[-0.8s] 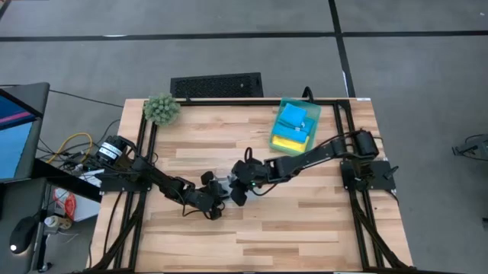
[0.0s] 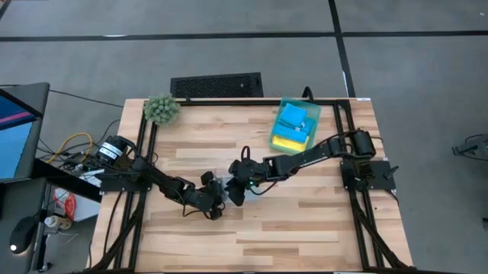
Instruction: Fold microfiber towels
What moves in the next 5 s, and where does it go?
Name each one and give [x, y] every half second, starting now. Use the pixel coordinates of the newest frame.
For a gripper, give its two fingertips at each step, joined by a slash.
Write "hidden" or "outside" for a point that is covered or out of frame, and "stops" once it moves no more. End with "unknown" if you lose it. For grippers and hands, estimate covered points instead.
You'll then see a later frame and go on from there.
gray microfiber towel: [235, 190] [235, 193] [234, 193] [233, 194] [235, 195] [233, 195] [233, 192] [232, 192] [234, 191] [248, 186] [266, 166]
robot's left gripper: [227, 193]/[228, 197] [227, 196]/[228, 200] [227, 199]/[228, 203] [223, 201]/[224, 205] [219, 190]/[220, 194] [228, 207]/[228, 208] [221, 202]/[221, 202] [221, 200]/[221, 200] [220, 202]/[220, 202] [216, 200]/[216, 200] [212, 193]/[212, 193]
robot's right gripper: [224, 189]/[227, 184] [239, 192]/[242, 184] [245, 187]/[248, 181] [245, 188]/[248, 182] [242, 187]/[244, 180] [240, 186]/[240, 178] [235, 186]/[234, 177] [233, 190]/[232, 180] [234, 189]/[234, 188] [245, 178]/[245, 177] [269, 148]/[269, 147]

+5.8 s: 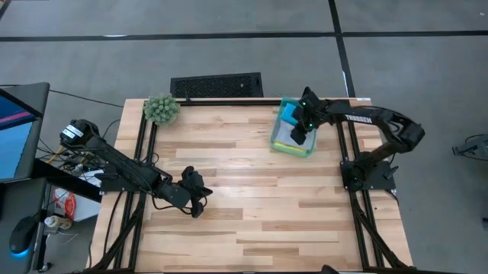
robot's left gripper: [213, 192]/[213, 193] [214, 184]/[214, 184] [215, 174]/[215, 174] [186, 152]/[186, 152] [191, 167]/[191, 167] [192, 173]/[192, 173] [192, 173]/[192, 173] [190, 166]/[190, 166] stops
robot's right gripper: [293, 132]/[293, 131] [292, 129]/[297, 122] [304, 128]/[306, 119] [333, 148]/[332, 135] [312, 156]/[308, 145] [302, 164]/[302, 153] stops

